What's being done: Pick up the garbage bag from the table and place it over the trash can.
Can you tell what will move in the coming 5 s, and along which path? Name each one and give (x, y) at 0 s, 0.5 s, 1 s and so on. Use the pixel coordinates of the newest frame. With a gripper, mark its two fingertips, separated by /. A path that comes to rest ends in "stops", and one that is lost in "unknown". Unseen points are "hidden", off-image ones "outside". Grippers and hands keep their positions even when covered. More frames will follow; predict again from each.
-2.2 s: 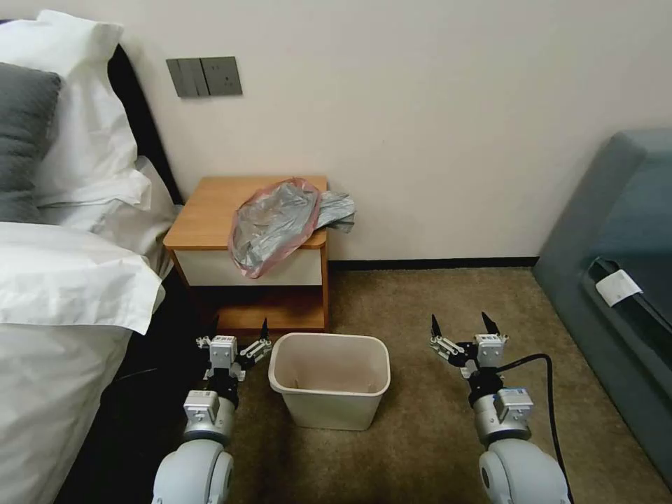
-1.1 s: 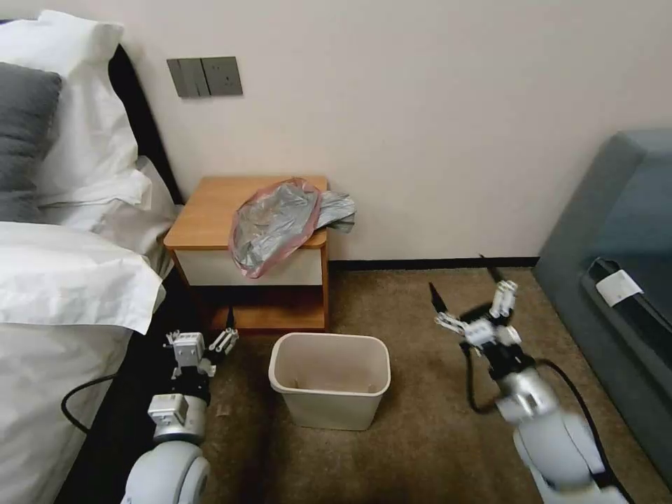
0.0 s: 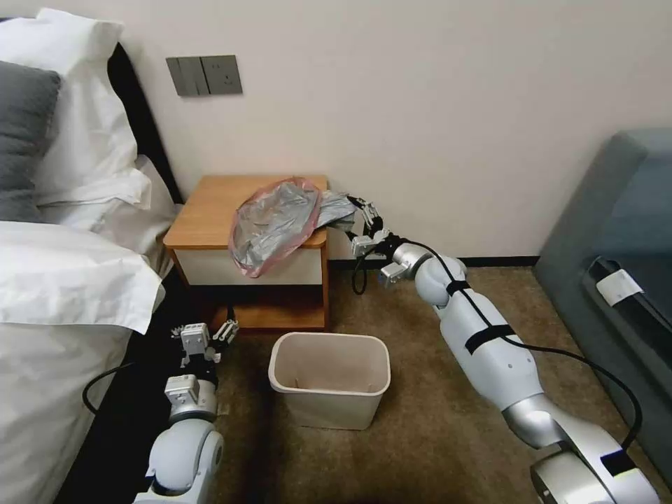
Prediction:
gray plastic garbage bag with red rim: (286, 224) (286, 224) (285, 223) (285, 223) (285, 223) (283, 245) (284, 303) (291, 367) (289, 388) (291, 394) (291, 395)
robot's left gripper: (190, 306)/(230, 301) (194, 307)/(234, 302) (193, 308)/(233, 303) (190, 308)/(231, 303) (188, 309)/(229, 303) (174, 302)/(215, 292) (162, 290)/(201, 275) (177, 295)/(215, 281) (181, 298)/(220, 285) (186, 298)/(225, 287) (194, 300)/(232, 291)
robot's right gripper: (350, 197)/(346, 230) (344, 194)/(339, 227) (339, 194)/(335, 221) (335, 209)/(334, 217) (336, 211)/(336, 211) (335, 224)/(335, 224) (339, 285)/(339, 285) (345, 344)/(345, 344) (349, 363)/(347, 366) (374, 357)/(360, 386) (430, 324)/(404, 368)

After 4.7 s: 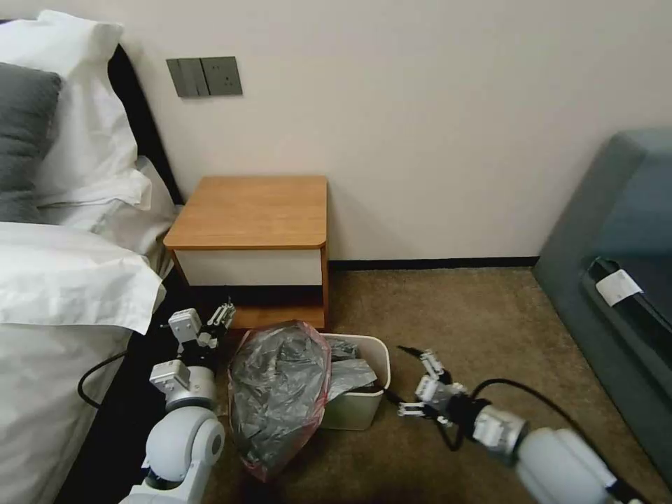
gray plastic garbage bag with red rim: (291, 395) (291, 395) (292, 394) (297, 392) (299, 392) (301, 396) (288, 392) (276, 374) (272, 352) stops
beige trash can: (330, 380) (330, 380) (330, 380) (330, 380) (330, 380) (329, 382) (324, 379) (309, 351) (311, 332) stops
robot's left gripper: (186, 297)/(225, 286) (208, 327)/(249, 319) (234, 360)/(277, 363) (251, 354)/(287, 351) (252, 355)/(286, 351) (265, 357)/(289, 356) (274, 363)/(278, 363) (249, 340)/(254, 339) (244, 311)/(249, 311) stops
robot's right gripper: (403, 349)/(384, 388) (438, 307)/(405, 346) (445, 291)/(403, 325) (445, 292)/(402, 326) (446, 292)/(403, 326) (447, 291)/(403, 326) (448, 291)/(403, 326) (450, 275)/(395, 301) (338, 314)/(294, 338) (331, 314)/(292, 324) (317, 310)/(288, 317)

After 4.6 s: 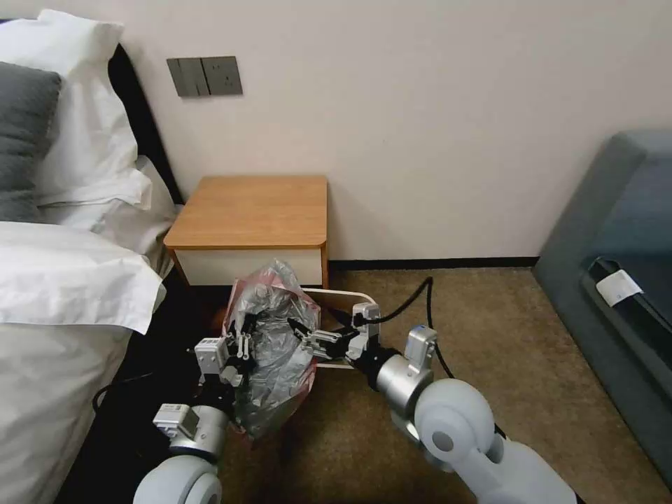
gray plastic garbage bag with red rim: (273, 346) (273, 348) (273, 350) (285, 347) (304, 341) (313, 336) (312, 331) (310, 318) (311, 324) (311, 330) (315, 342)
beige trash can: (314, 329) (314, 330) (313, 330) (312, 335) (310, 342) (309, 338) (304, 327) (300, 318) (304, 322) (308, 328) (312, 337)
robot's left gripper: (246, 309)/(251, 309) (247, 312)/(251, 312) (245, 314)/(250, 313) (243, 320)/(248, 320) (242, 321)/(247, 321) (244, 319)/(249, 319) (238, 309)/(243, 309) (235, 298)/(239, 297) (241, 298)/(246, 297) (246, 300)/(251, 300) (251, 309)/(256, 309)
robot's right gripper: (330, 312)/(290, 321) (314, 310)/(290, 316) (303, 319)/(301, 320) (315, 305)/(315, 305) (358, 288)/(358, 288) (388, 294)/(388, 294) (408, 299)/(397, 308) (398, 291)/(365, 327) (391, 267)/(351, 314) (361, 270)/(336, 318) (350, 268)/(325, 315)

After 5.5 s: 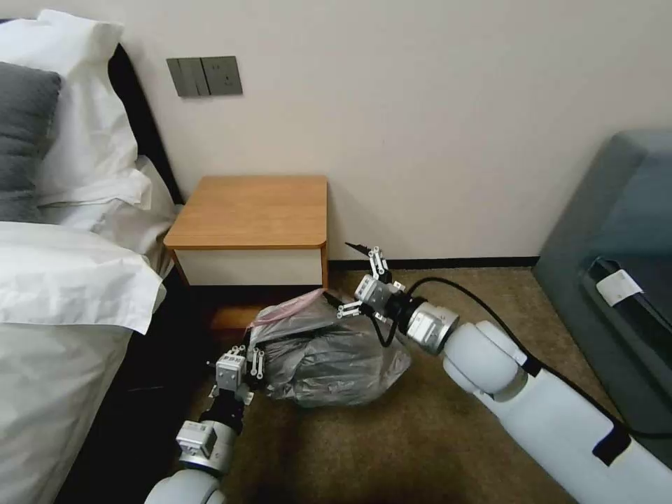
gray plastic garbage bag with red rim: (328, 352) (325, 350) (323, 348) (320, 345) (326, 351) (332, 357) (321, 330) (297, 317) (295, 314) (294, 312) (292, 309)
beige trash can: (321, 354) (322, 353) (322, 352) (322, 352) (329, 359) (335, 366) (327, 339) (301, 324) (300, 321) (298, 318) (296, 315)
robot's left gripper: (259, 322)/(264, 323) (269, 317)/(275, 319) (258, 311)/(264, 312) (266, 308)/(271, 310) (272, 312)/(277, 314) (285, 319)/(290, 322) (266, 301)/(271, 303) (239, 300)/(244, 300) (228, 302)/(233, 301) stops
robot's right gripper: (348, 246)/(322, 291) (355, 235)/(332, 277) (365, 222)/(338, 266) (320, 237)/(308, 290) (308, 247)/(300, 298) (295, 237)/(286, 286) (331, 229)/(318, 273) (379, 206)/(338, 251) (376, 278)/(331, 284) (379, 284)/(336, 293) (366, 284)/(346, 288)

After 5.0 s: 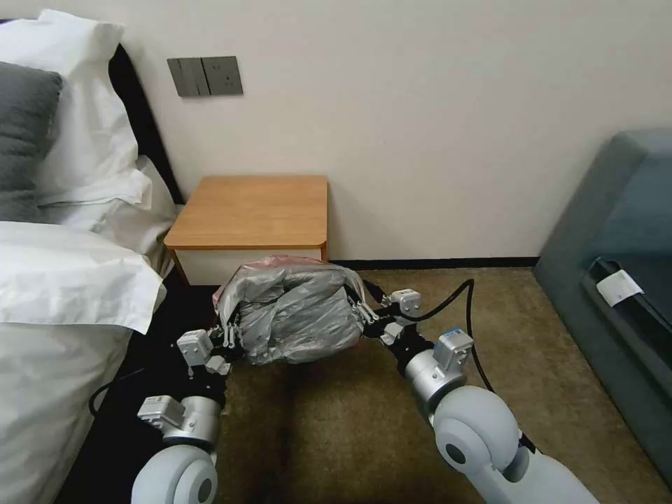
gray plastic garbage bag with red rim: (292, 309) (291, 310) (292, 309) (292, 311) (292, 312) (292, 312) (292, 312) (294, 311) (300, 308) (306, 314) (313, 313)
beige trash can: (296, 315) (295, 316) (296, 315) (296, 317) (296, 318) (296, 318) (296, 318) (298, 317) (302, 313) (309, 316) (316, 317)
robot's left gripper: (232, 302)/(236, 301) (231, 302)/(235, 301) (233, 305)/(238, 304) (233, 304)/(238, 303) (233, 305)/(237, 304) (232, 304)/(237, 303) (233, 305)/(238, 304) (233, 306)/(238, 305) (232, 304)/(236, 303) (236, 305)/(240, 303) (251, 306)/(255, 303)
robot's right gripper: (366, 284)/(346, 288) (356, 283)/(354, 284) (359, 282)/(358, 282) (361, 283)/(344, 289) (360, 282)/(352, 285) (370, 283)/(341, 295) (360, 288)/(351, 292) (360, 284)/(360, 284) (378, 289)/(378, 289) (378, 308)/(378, 308) (382, 306)/(382, 306)

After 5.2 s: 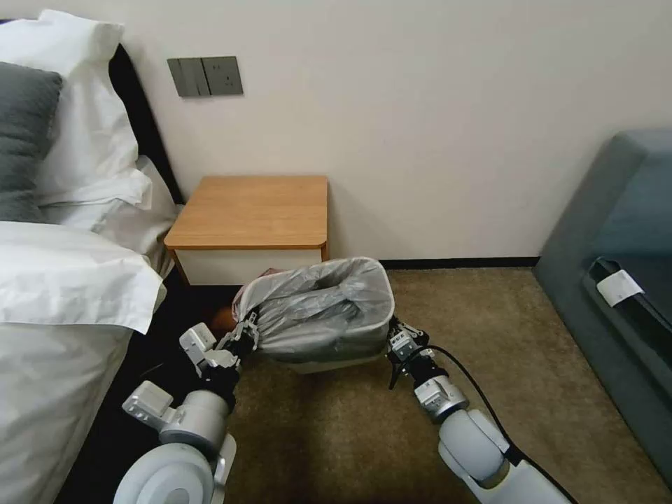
gray plastic garbage bag with red rim: (315, 311) (297, 315) (286, 319) (287, 322) (292, 324) (298, 327) (302, 329) (299, 332) (307, 346) (319, 363) (328, 377)
beige trash can: (318, 317) (302, 320) (292, 323) (293, 327) (297, 329) (304, 331) (309, 333) (303, 335) (310, 349) (321, 368) (329, 382)
robot's left gripper: (252, 306)/(255, 303) (239, 309)/(243, 307) (229, 302)/(234, 301) (238, 303)/(243, 303) (241, 305)/(246, 305) (253, 302)/(259, 302) (251, 305)/(257, 305) (244, 313)/(249, 313) (264, 348)/(268, 347) (272, 348)/(276, 346) (266, 363)/(279, 359)
robot's right gripper: (386, 311)/(386, 311) (415, 300)/(400, 310) (411, 240)/(375, 265) (309, 315)/(308, 317) (291, 329)/(291, 329) (289, 332)/(289, 332) (287, 332)/(287, 332) (311, 322)/(311, 322) (374, 285)/(358, 300) (437, 300)/(394, 315) (430, 304)/(384, 319)

